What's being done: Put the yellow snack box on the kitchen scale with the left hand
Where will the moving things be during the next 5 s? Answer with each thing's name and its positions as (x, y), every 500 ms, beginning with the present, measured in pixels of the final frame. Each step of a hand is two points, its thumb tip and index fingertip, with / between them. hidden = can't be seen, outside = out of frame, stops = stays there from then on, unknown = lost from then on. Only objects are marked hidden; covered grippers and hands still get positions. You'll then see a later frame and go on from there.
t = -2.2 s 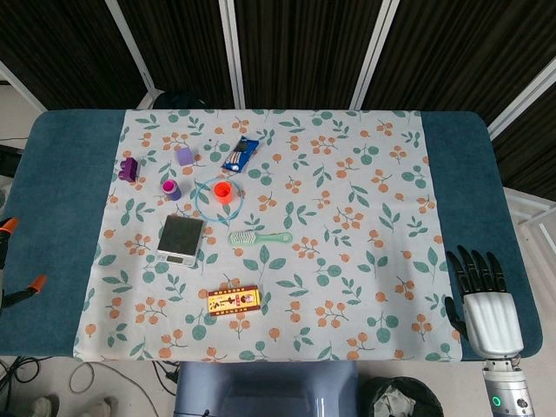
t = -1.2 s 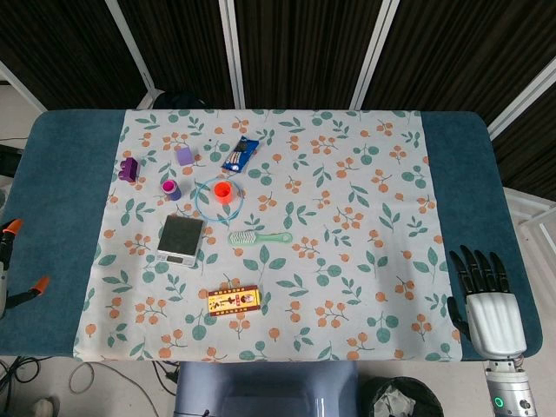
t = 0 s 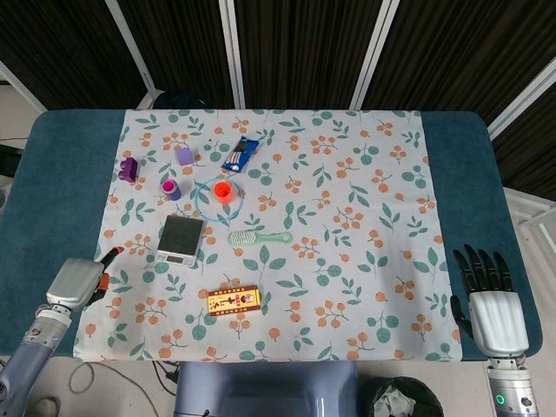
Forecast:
left robot hand: (106, 275)/(122, 248) (119, 274)/(135, 249) (131, 276)/(147, 251) (141, 280)/(159, 255) (141, 280)/(159, 255) (141, 279)/(159, 255) (141, 278)/(159, 255) (142, 277)/(159, 255) (142, 277)/(159, 254) (142, 276)/(160, 254) (144, 271)/(158, 251)

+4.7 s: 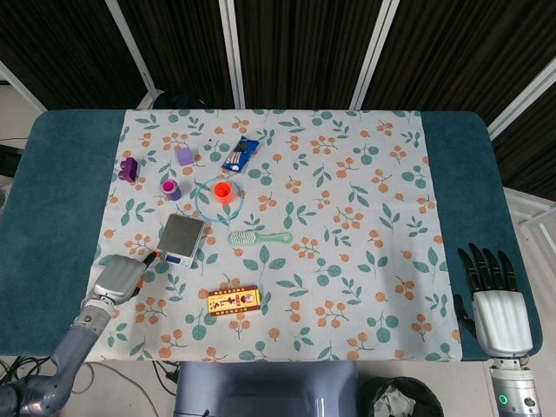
yellow snack box: (234, 301) (234, 301) (234, 301) (234, 301) (234, 301) (234, 301) (234, 298) (238, 287) (204, 255) (180, 234) (180, 232)
left robot hand: (142, 276)/(160, 254) (144, 268)/(157, 248) (157, 288)/(173, 242) (181, 304)/(201, 248) (203, 317)/(225, 262) (216, 324)/(239, 272) (219, 320)/(240, 273) (222, 307)/(240, 268) (186, 268)/(209, 238) (158, 250)/(183, 216) (160, 249)/(183, 217)

